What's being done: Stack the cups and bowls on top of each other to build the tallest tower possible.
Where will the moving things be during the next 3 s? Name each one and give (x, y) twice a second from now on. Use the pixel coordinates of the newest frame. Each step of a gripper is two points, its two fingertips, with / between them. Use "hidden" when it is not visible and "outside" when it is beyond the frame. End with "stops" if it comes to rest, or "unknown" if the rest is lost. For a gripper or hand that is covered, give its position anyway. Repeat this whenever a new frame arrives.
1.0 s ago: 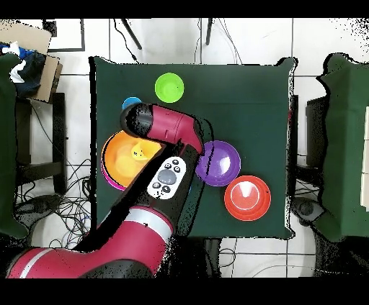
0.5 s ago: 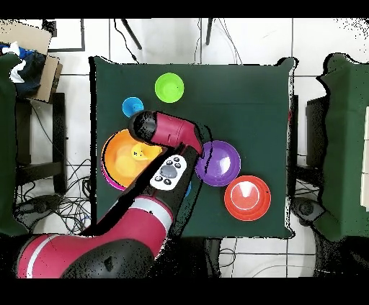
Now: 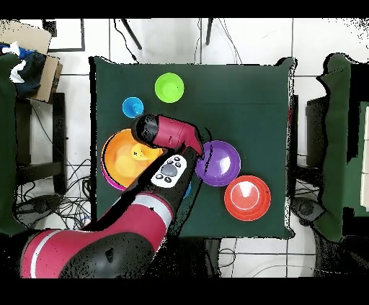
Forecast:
gripper: (175, 127)/(182, 134) (176, 127)/(184, 134) (183, 123)/(190, 130) (192, 119)/(199, 126) (193, 117)/(200, 125) (193, 117)/(200, 124) (198, 119)/(199, 120)

